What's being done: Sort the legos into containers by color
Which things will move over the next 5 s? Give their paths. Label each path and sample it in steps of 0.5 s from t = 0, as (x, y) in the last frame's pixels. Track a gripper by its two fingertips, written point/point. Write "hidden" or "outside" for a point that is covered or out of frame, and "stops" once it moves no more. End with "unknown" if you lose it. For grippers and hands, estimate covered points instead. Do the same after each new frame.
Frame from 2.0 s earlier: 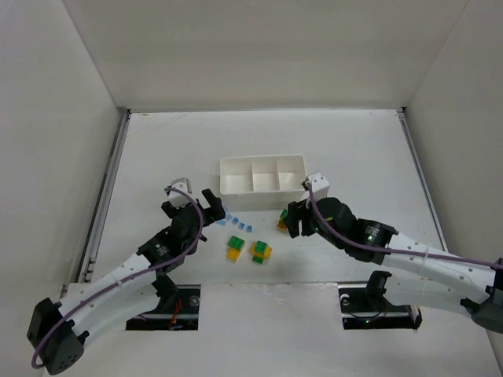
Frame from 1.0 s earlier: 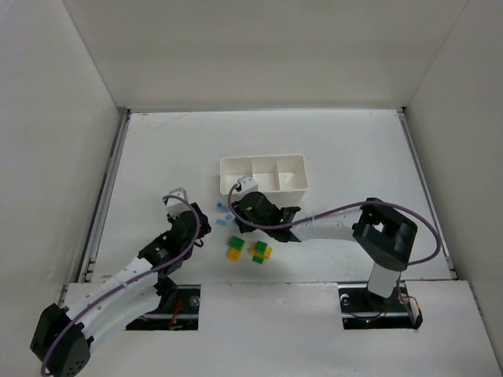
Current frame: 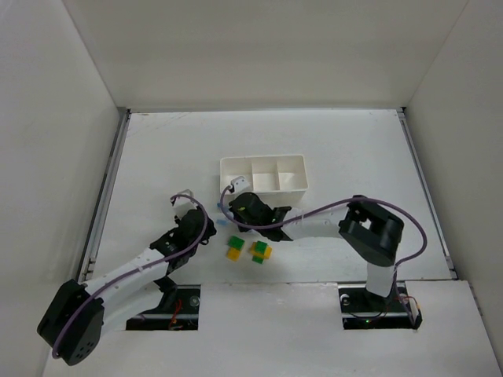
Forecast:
small blue lego: (229, 217) (229, 217) (229, 217) hidden hidden hidden hidden hidden hidden (234, 188) (234, 188)
robot's left gripper: (202, 224)/(211, 221) (209, 226)/(219, 223) (211, 218)/(222, 215) (224, 212)/(232, 211) (228, 212)/(236, 212) (229, 215)/(234, 215) (229, 190)/(235, 190) (229, 176)/(235, 175) (219, 175)/(230, 173) (212, 191)/(222, 189) (213, 213)/(223, 211)
robot's right gripper: (236, 218)/(238, 217) (228, 180)/(231, 179) (230, 175)/(242, 171) (258, 182)/(267, 180) (269, 178)/(281, 177) (270, 178)/(282, 176) (269, 191)/(275, 190) (253, 225)/(265, 220) (244, 225)/(253, 221) (249, 231)/(257, 228) (250, 227)/(253, 226)

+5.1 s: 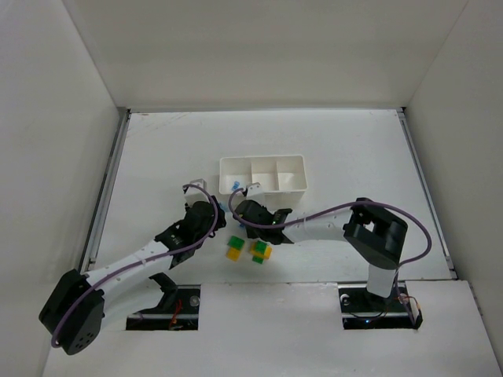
robot's left gripper: (213, 213)/(223, 211) (213, 218)/(222, 216) (215, 208)/(224, 206) (212, 207)/(221, 205) (213, 206)/(222, 203) (213, 205)/(223, 203) (214, 206)/(223, 204) (212, 207)/(221, 205) (213, 210)/(221, 208) (220, 211)/(228, 209) (223, 206)/(227, 205)
robot's right gripper: (250, 226)/(253, 225) (246, 208)/(249, 207) (236, 176)/(239, 175) (241, 212)/(248, 209) (245, 225)/(254, 222) (247, 226)/(254, 223) (252, 221)/(255, 220) (243, 189)/(247, 188) (231, 178)/(244, 175) (238, 184)/(250, 181) (244, 185)/(258, 182)

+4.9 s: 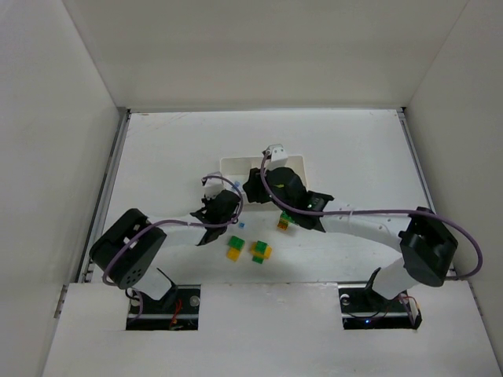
long yellow lego: (284, 222) (284, 222) (284, 222) (284, 222) hidden (283, 206) (277, 190) (275, 189) (273, 188) (272, 186) (269, 183)
square green lego: (286, 214) (286, 214) hidden hidden hidden (286, 201) (280, 188) (278, 188) (278, 188) (281, 185) (289, 179)
green lego: (296, 219) (296, 219) hidden hidden hidden hidden (290, 186) (289, 187) (290, 186) (294, 184) (302, 178)
small yellow lego: hidden hidden hidden hidden hidden hidden (283, 185) (282, 185) (283, 185) (287, 181) (294, 175)
robot's left gripper: (223, 206)/(227, 205) (225, 202)/(229, 201) (230, 177)/(234, 176) (227, 177)/(238, 175) (232, 193)/(243, 192) (232, 193)/(244, 191) (252, 195)/(266, 194) (261, 193)/(274, 192) (270, 191)/(276, 191) (269, 186)/(273, 186) (262, 183)/(267, 182)
robot's right gripper: (244, 185)/(257, 182) (253, 190)/(267, 186) (277, 204)/(290, 202) (281, 218)/(301, 213) (276, 220)/(292, 214) (285, 204)/(294, 202) (284, 187)/(292, 187) (283, 189)/(290, 190) (283, 189)/(289, 190) (288, 183)/(293, 184) (294, 178)/(299, 179)

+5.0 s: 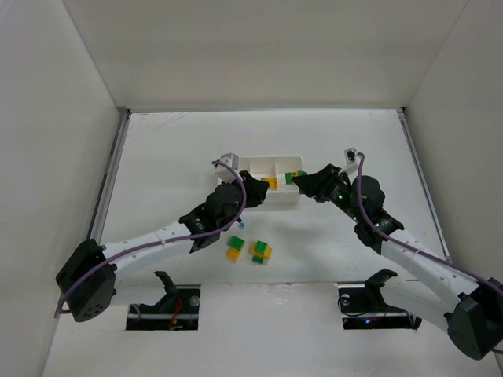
long yellow lego: (269, 183) (261, 174) (263, 183) (263, 184) (264, 184) (267, 185) (267, 185) (264, 184) (263, 184) (263, 184) hidden
square green lego: (289, 178) (292, 183) (289, 186) (282, 180) (277, 173) (277, 169) (274, 170) (269, 170) (280, 165) (292, 179) (286, 185)
green lego: (302, 178) (304, 182) (301, 185) (295, 181) (291, 177) (290, 176) (290, 177) (299, 174) (302, 178) (307, 183) (301, 188)
small yellow lego: (295, 174) (297, 179) (294, 182) (287, 176) (283, 169) (284, 167) (284, 169) (293, 168) (296, 173) (301, 178) (295, 182)
robot's left gripper: (262, 183)/(267, 182) (258, 167)/(263, 166) (256, 169)/(267, 167) (260, 178)/(269, 172) (267, 179)/(272, 173) (273, 177)/(277, 172) (275, 173)/(277, 169) (274, 174)/(277, 171) (276, 166)/(281, 163) (281, 167)/(292, 161) (274, 179)/(284, 173)
robot's right gripper: (294, 178)/(299, 179) (295, 185)/(301, 186) (294, 186)/(300, 187) (286, 179)/(290, 180) (282, 172)/(285, 175) (283, 171)/(285, 174) (280, 173)/(281, 176) (287, 172)/(287, 175) (294, 173)/(295, 176) (299, 181)/(303, 183) (293, 185)/(297, 186)

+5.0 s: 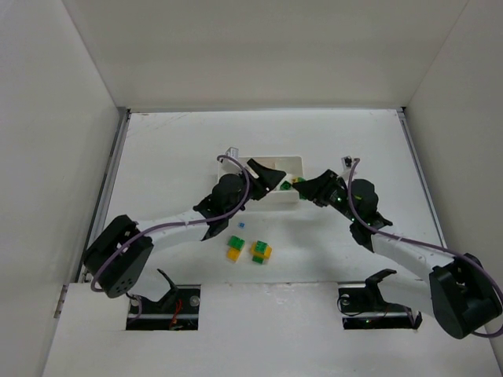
green lego: (302, 188) (288, 191) (280, 193) (280, 192) (280, 196) (280, 196) (281, 195) (280, 194) (278, 192) (275, 190) (276, 186)
small yellow lego: (296, 181) (281, 186) (272, 187) (271, 186) hidden (271, 193) hidden hidden hidden (266, 188) (264, 188)
robot's left gripper: (274, 179)/(284, 173) (266, 192)/(270, 175) (247, 179)/(256, 176) (255, 185)/(269, 188) (265, 184)/(272, 185) (266, 186)/(271, 184) (265, 186)/(272, 183) (269, 187)/(273, 185) (267, 185)/(271, 183) (262, 182)/(265, 180) (260, 182)/(264, 180)
robot's right gripper: (293, 185)/(297, 186) (278, 190)/(282, 189) (273, 185)/(276, 185) (270, 190)/(272, 193) (271, 195)/(272, 197) (270, 193)/(270, 195) stops

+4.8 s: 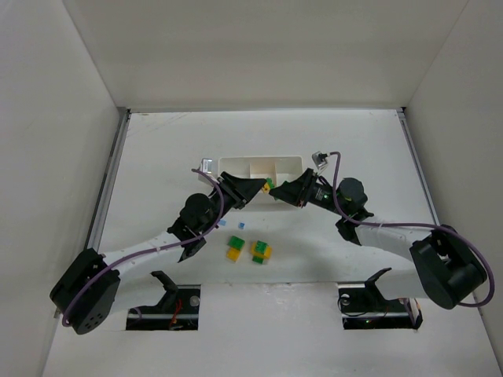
green lego: (273, 189) (281, 181) (289, 172) (293, 166) (293, 185) hidden (293, 186) (293, 186) (293, 186) hidden (293, 186)
small yellow lego: (266, 188) (262, 188) (259, 187) (260, 178) (263, 172) hidden (264, 187) stops
green and yellow lego cluster: (261, 251) (261, 251) (261, 251) (261, 251) (261, 251) (261, 251) (261, 251) (260, 251) (257, 252) (266, 221) (276, 203)
robot's left gripper: (261, 182)/(264, 179) (261, 184)/(264, 182) (253, 183)/(256, 181) (256, 172)/(260, 170) (258, 167)/(263, 165) (262, 168)/(269, 166) (256, 168)/(269, 165) (243, 175)/(256, 173) (235, 191)/(247, 188) (234, 192)/(245, 190) (260, 199)/(270, 199)
robot's right gripper: (270, 190)/(271, 192) (273, 191)/(274, 192) (286, 176)/(288, 178) (288, 168)/(294, 170) (287, 170)/(297, 173) (291, 172)/(302, 173) (261, 222)/(276, 215) (259, 250)/(272, 238) (253, 259)/(263, 247) (263, 229)/(270, 224) (277, 201)/(286, 198)

